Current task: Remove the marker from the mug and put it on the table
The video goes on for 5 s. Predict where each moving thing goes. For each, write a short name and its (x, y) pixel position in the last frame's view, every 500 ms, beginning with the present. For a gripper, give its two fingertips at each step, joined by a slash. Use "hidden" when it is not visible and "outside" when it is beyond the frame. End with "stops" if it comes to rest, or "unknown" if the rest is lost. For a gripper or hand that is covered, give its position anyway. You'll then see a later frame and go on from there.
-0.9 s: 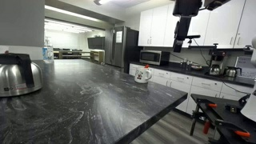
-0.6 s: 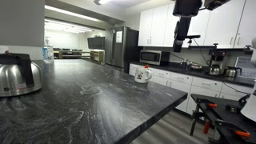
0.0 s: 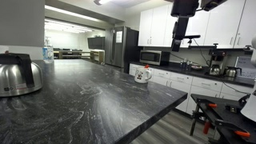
grey marker with orange cap: (142, 73) (142, 73) (142, 73) (142, 73) (142, 73) (142, 73) (142, 73) (142, 73) (142, 73) (142, 70) (143, 60)
gripper: (173, 48)/(175, 51) (160, 49)/(164, 50) (151, 52)/(154, 53) (143, 59)/(145, 60) (145, 63)/(146, 64) (144, 67)/(146, 68) (143, 67)/(145, 68) (142, 68)/(144, 69) (143, 71)/(145, 71) (144, 71)/(145, 71) (141, 67)/(142, 68)

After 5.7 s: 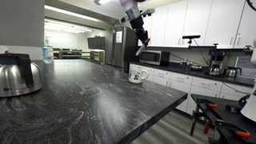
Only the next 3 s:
grey marker with orange cap: (143, 47) (136, 50) (128, 68) (126, 88) (128, 91) stops
gripper: (145, 45)/(146, 46) (139, 48)/(140, 49) (131, 69)/(132, 69) (127, 81)/(128, 82) (126, 78)/(129, 82) (136, 64)/(138, 68) (141, 58)/(144, 61)

